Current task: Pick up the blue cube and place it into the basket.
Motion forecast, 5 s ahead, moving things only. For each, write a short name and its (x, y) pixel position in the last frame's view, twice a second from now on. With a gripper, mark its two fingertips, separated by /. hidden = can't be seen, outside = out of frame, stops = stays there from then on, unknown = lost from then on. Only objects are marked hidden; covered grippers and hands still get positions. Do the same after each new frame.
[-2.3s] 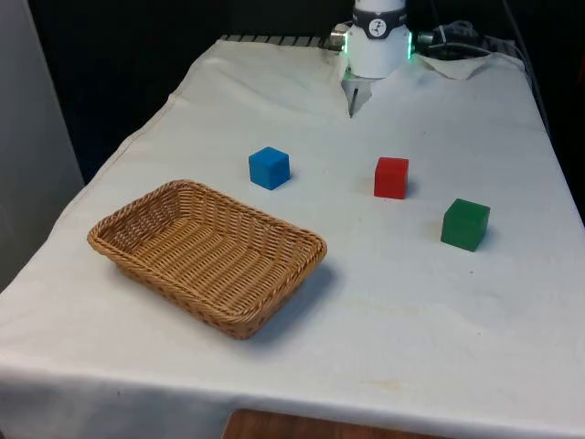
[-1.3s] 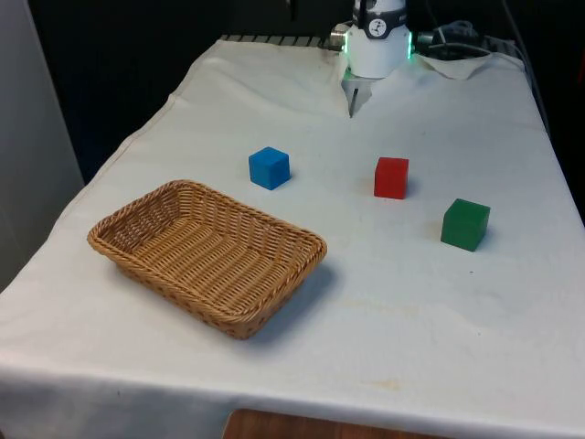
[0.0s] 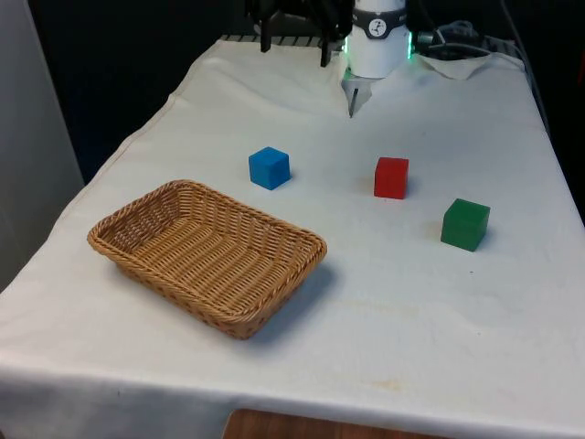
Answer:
black two-finger gripper: (265, 51)/(324, 66) (254, 70)/(310, 84) (247, 83)/(300, 97) (246, 92)/(296, 108) (247, 108)/(295, 125) (246, 130)/(292, 146) (239, 143)/(284, 158) (238, 147)/(282, 164) (240, 155)/(284, 173) (242, 161)/(286, 178) (247, 163)/(281, 178)

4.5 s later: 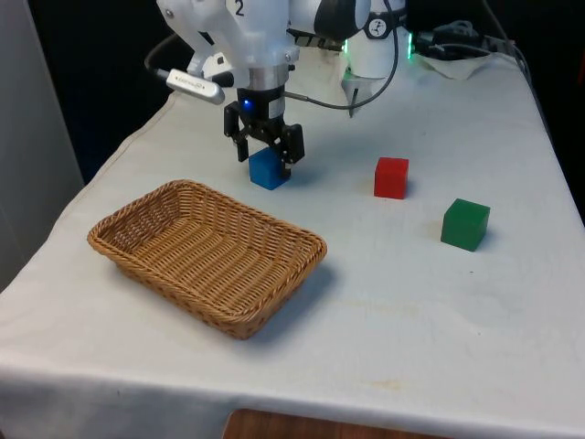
blue cube: (270, 168) (267, 168) (264, 161) (260, 142) (256, 120) (250, 103) (241, 102) (231, 112) (219, 128) (214, 152) (212, 175)
black two-finger gripper: (242, 161)/(286, 178) (247, 163)/(281, 178) (249, 157)/(277, 172) (245, 138)/(275, 153) (239, 116)/(271, 131) (232, 99)/(265, 115) (223, 97)/(258, 114) (211, 105)/(248, 125) (198, 121)/(237, 144) (194, 144)/(233, 167) (193, 167)/(232, 190)

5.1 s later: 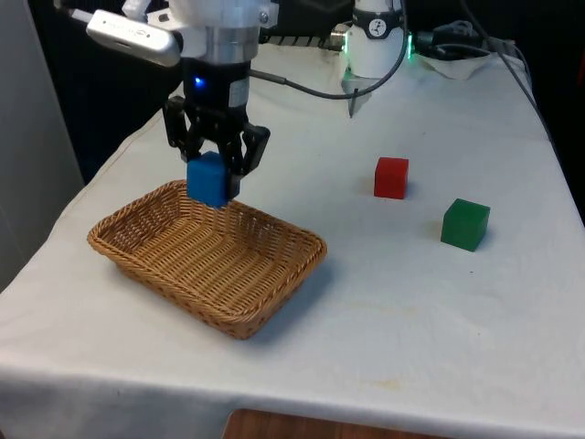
blue cube: (212, 179) (209, 205) (202, 221) (198, 234) (199, 241) (199, 249) stops
black two-finger gripper: (193, 172)/(232, 195) (190, 197)/(228, 220) (184, 212)/(221, 236) (179, 223)/(219, 248) (175, 227)/(222, 253) (171, 231)/(225, 259) (173, 216)/(230, 244) (179, 188)/(237, 215) (184, 157)/(246, 183) (190, 125)/(254, 148) (195, 99)/(261, 121)

